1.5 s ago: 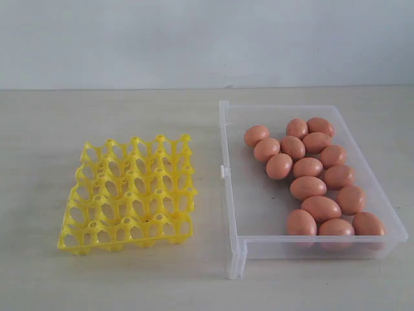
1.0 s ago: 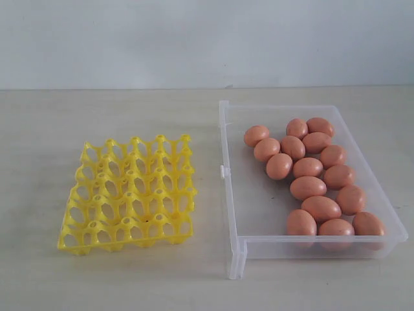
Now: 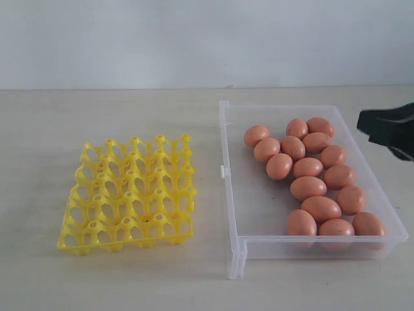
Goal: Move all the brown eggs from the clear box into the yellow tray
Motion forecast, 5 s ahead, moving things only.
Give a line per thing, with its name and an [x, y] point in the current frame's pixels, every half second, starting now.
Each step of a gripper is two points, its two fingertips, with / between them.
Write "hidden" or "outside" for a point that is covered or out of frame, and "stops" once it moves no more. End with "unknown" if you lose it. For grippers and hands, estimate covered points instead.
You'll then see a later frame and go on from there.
robot's right gripper: [365, 110]/[365, 110] [268, 72]/[268, 72] outside outside [238, 56]/[238, 56] outside [249, 76]/[250, 75] [258, 142]/[281, 149] [272, 160]/[284, 164] [263, 163]/[289, 171] [273, 155]/[290, 161]

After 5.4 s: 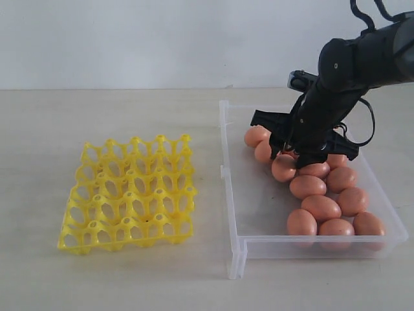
brown egg: [283, 168] [286, 168] [288, 163] [283, 140] [273, 104] [222, 95] [171, 87] [115, 99] [79, 104] [91, 127] [73, 146]
brown egg: [291, 148] hidden hidden hidden [278, 128] [278, 128] [278, 128] [278, 128] hidden [278, 128] [278, 128]
brown egg: [257, 136] [256, 136] [256, 134] [253, 128] [254, 129] hidden hidden hidden [254, 129] stops
brown egg: [267, 150] [266, 151] [263, 149] [252, 143] [243, 140] hidden hidden hidden hidden [243, 140] [243, 140]
robot's right gripper: [273, 155]/[298, 163] [274, 165]/[299, 172] [279, 163]/[303, 169] [260, 141]/[281, 139] [264, 111]/[287, 107] [234, 111]/[255, 104] [155, 96]/[176, 85] [97, 107]/[119, 97] [65, 115]/[89, 111] [66, 130]/[88, 118] [68, 147]/[89, 138]

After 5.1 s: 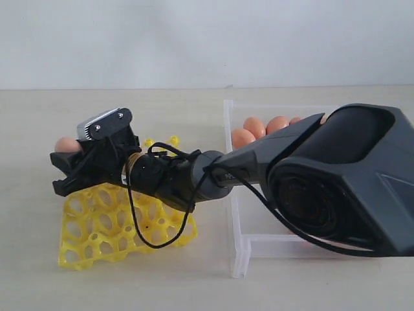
yellow egg tray: [125, 202] [124, 202] [131, 194] [133, 193] [134, 193] [137, 192] [140, 190] [142, 190] [150, 189] stops
brown egg: [68, 149] [70, 156] [85, 146] [89, 144] [93, 143] [96, 143] [97, 145] [99, 145] [109, 144] stops
robot's right gripper: [55, 157]/[76, 145] [59, 166]/[80, 153] [74, 153]/[96, 142] [79, 145]/[101, 136] [81, 147]/[104, 139] [83, 151]/[106, 142] [82, 153]/[108, 142] [83, 154]/[109, 142] [90, 148]/[117, 138] [85, 144]/[118, 132] [78, 127]/[112, 114]

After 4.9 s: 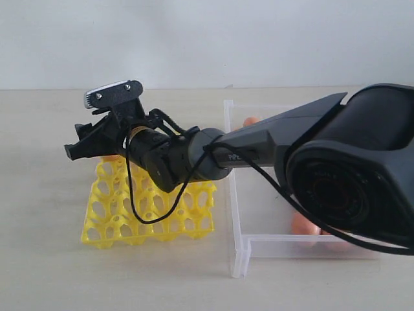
clear plastic box: [309, 184] [309, 184] [309, 184] [309, 184] [309, 184] [309, 184] [309, 184] [309, 184] [309, 184] [310, 179] [311, 175]
brown egg: [254, 129] hidden [254, 129] hidden [254, 129] [254, 129] [254, 129] [254, 129] [253, 130] [259, 124] [266, 119]
brown egg: hidden [243, 140] [243, 140] [243, 140] [243, 140] [243, 140] [243, 140] [243, 140] [243, 140] [250, 135] [257, 130]
brown egg: hidden hidden hidden hidden [338, 157] [338, 157] [338, 157] [338, 157] [338, 157] [343, 156] [348, 155]
brown egg: hidden [318, 165] [318, 165] hidden [318, 165] [318, 165] [318, 165] [318, 165] [318, 165] [321, 161] [324, 157]
brown egg: hidden [312, 187] [312, 187] [312, 187] [312, 187] [312, 187] [312, 187] [312, 187] [312, 187] [314, 181] [316, 176]
brown egg: hidden [325, 208] [325, 208] [325, 208] [325, 208] [325, 208] [325, 208] [325, 208] [325, 208] [324, 203] [324, 197]
brown egg: [306, 226] [306, 226] [306, 226] [306, 226] [306, 226] [306, 226] [306, 226] [306, 226] [306, 226] [303, 219] [301, 211]
brown egg: [340, 234] [340, 234] [340, 234] [340, 234] [340, 234] [340, 234] [340, 234] [340, 234] [340, 234] [336, 228] [333, 223]
robot's right gripper: [79, 130]/[113, 118] [101, 132]/[102, 131] [106, 141]/[106, 141] [111, 155]/[111, 155] [102, 115]/[102, 115] [188, 59]/[188, 59] [285, 139]/[294, 137] [275, 95]/[297, 100] [263, 117]/[286, 126] [265, 124]/[288, 133] [273, 122]/[293, 123]

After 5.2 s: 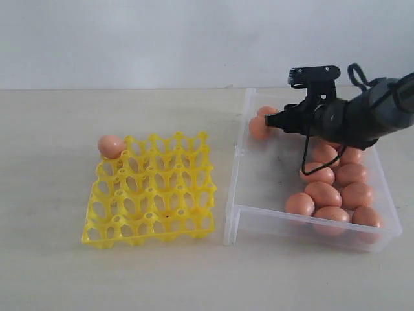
yellow egg tray: [151, 189] [151, 189] [151, 189] [151, 189] [151, 189] [154, 192] [158, 190] stops
brown egg: hidden [238, 78] [162, 104] [133, 122] [130, 135] [133, 140] [136, 143] [139, 144] stops
brown egg: [268, 117] [266, 119] hidden [264, 118] [261, 119] [265, 117] hidden hidden [285, 137] stops
brown egg: [259, 128] [259, 131] hidden [273, 133] [301, 149] stops
robot's right gripper: [285, 115]/[305, 114] [233, 80]/[249, 78] [142, 111]/[155, 97] [128, 130]/[142, 119] [122, 143]/[137, 131] [125, 147]/[140, 135] [123, 148]/[143, 133] [121, 136]/[141, 121] [125, 117]/[133, 111] [202, 98]/[202, 98] [343, 49]/[343, 49]

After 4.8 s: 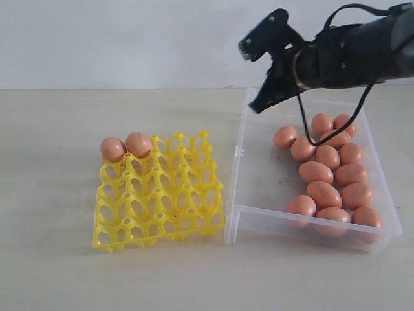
brown egg: [285, 137] [285, 137] [285, 137] [285, 137] [285, 137] [285, 137] [285, 137] [284, 136] [288, 132] [297, 128] [301, 127]
robot's right gripper: [272, 78]/[272, 78] [276, 61]/[276, 61] [160, 68]/[160, 68] outside [337, 9]/[337, 9] [276, 117]/[288, 115] [276, 111]/[288, 113] [277, 121]/[301, 128] [273, 128]/[293, 135] [285, 123]/[313, 133] [290, 117]/[315, 126]

